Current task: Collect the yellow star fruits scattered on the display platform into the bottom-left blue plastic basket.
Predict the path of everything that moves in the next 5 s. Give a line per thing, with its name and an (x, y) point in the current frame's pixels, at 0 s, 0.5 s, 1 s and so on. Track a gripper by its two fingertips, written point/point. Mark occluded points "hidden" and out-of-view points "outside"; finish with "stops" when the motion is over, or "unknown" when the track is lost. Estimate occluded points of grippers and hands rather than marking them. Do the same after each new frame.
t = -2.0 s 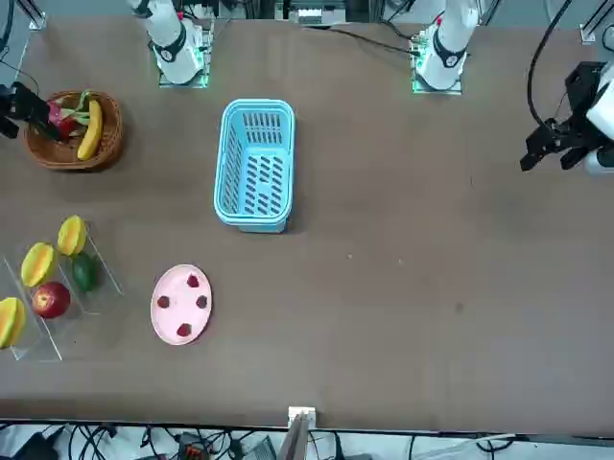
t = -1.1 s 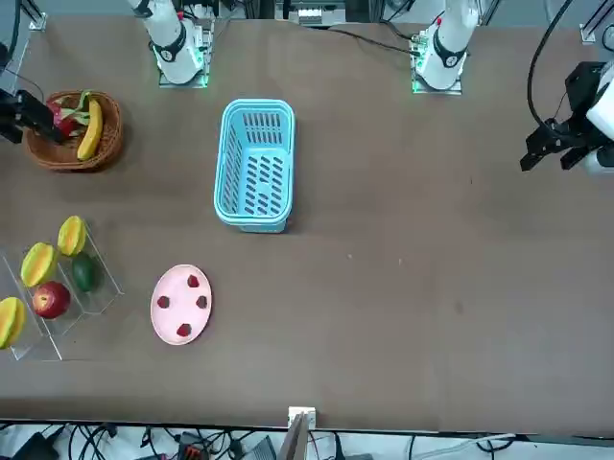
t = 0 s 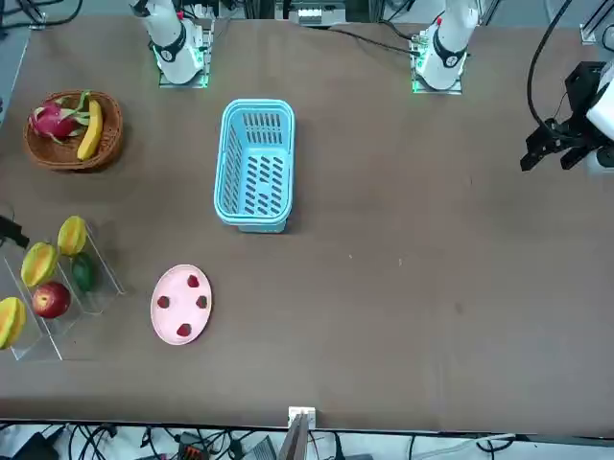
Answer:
yellow star fruit: (9, 323) (9, 323) (9, 323) (9, 323) (9, 323) (9, 323) (9, 323) (7, 324) (4, 326) (7, 308) (11, 284)
left gripper: (26, 246)/(29, 241) (11, 270)/(13, 264) outside outside outside (4, 309)/(10, 309) (7, 317)/(11, 316) (5, 321)/(9, 320) outside outside outside

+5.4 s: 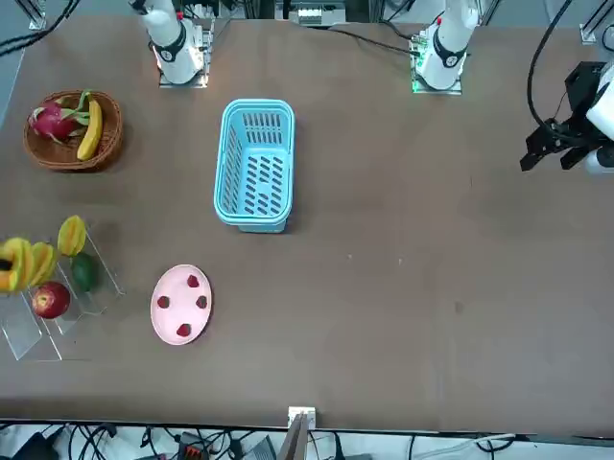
yellow star fruit: (14, 265) (95, 215) (174, 155) (227, 138) (262, 144) (276, 150) stops
left gripper: (11, 266)/(15, 264) (92, 219)/(95, 215) (173, 158)/(177, 153) (232, 138)/(235, 133) (245, 141)/(249, 134) (218, 158)/(223, 150) (138, 188)/(142, 181) (87, 210)/(92, 205) (44, 228)/(48, 224) (32, 243)/(37, 239) (32, 255)/(38, 252)

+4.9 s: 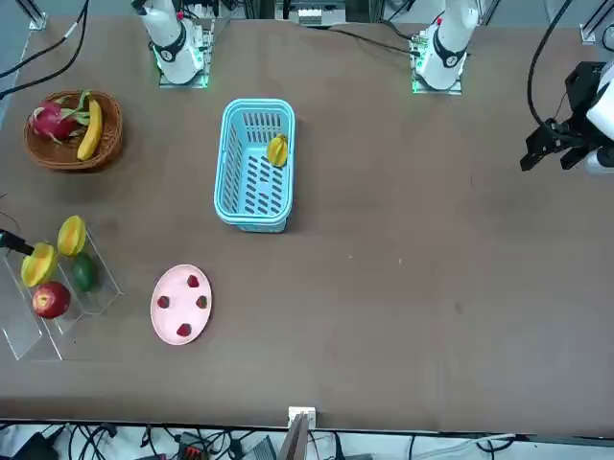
yellow star fruit: (38, 264) (38, 264) (38, 264) (38, 264) (39, 264) (41, 265) (60, 251) (97, 219) (135, 187) (172, 174) (209, 166)
left gripper: (31, 253)/(36, 250) (36, 262)/(41, 257) (40, 269)/(45, 263) (43, 270)/(47, 265) (43, 272)/(47, 266) (40, 273)/(45, 267) (57, 259)/(62, 253) (94, 229)/(99, 223) (131, 200)/(136, 193) (167, 184)/(171, 177) (202, 172)/(207, 166)

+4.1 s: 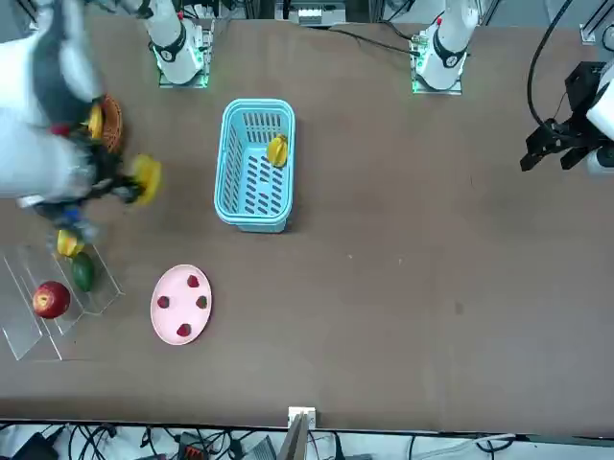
yellow star fruit: (144, 179) (181, 172) (219, 165) (256, 157) stops
left gripper: (140, 193)/(145, 186) (176, 181)/(180, 174) (211, 169)/(216, 163) (247, 157)/(251, 151) (196, 185)/(201, 179) (146, 213)/(152, 206) (96, 241)/(102, 234) (84, 241)/(88, 236) (78, 242)/(82, 236) (75, 237)/(79, 232) (75, 234)/(80, 230)

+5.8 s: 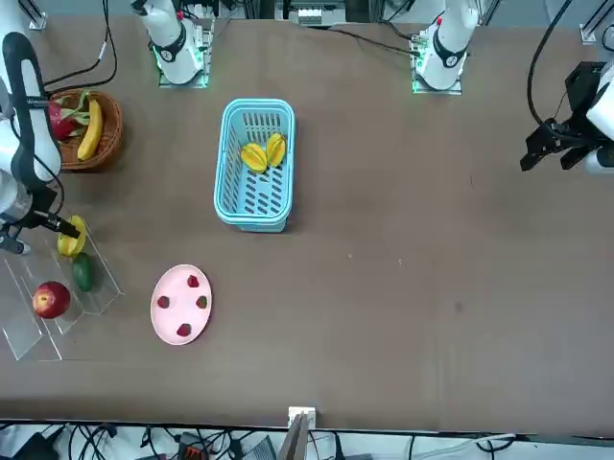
yellow star fruit: (72, 236) (72, 236) (69, 230) (84, 219) (153, 193) (217, 176) (262, 182) (267, 187) stops
left gripper: (78, 236)/(81, 231) (75, 235)/(79, 230) (70, 230)/(75, 226) (84, 221)/(89, 216) (152, 199)/(157, 193) (214, 180)/(219, 173) (258, 172)/(264, 166) (244, 174)/(249, 169) (154, 168)/(160, 162) (75, 159)/(79, 153) (37, 145)/(41, 140)

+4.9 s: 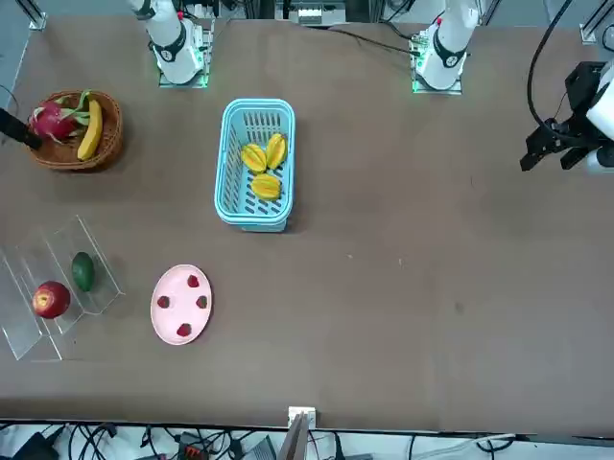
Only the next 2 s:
left gripper: (37, 147)/(41, 142) (37, 142)/(41, 136) (54, 142)/(57, 136) (66, 143)/(69, 137) (73, 142)/(77, 135)

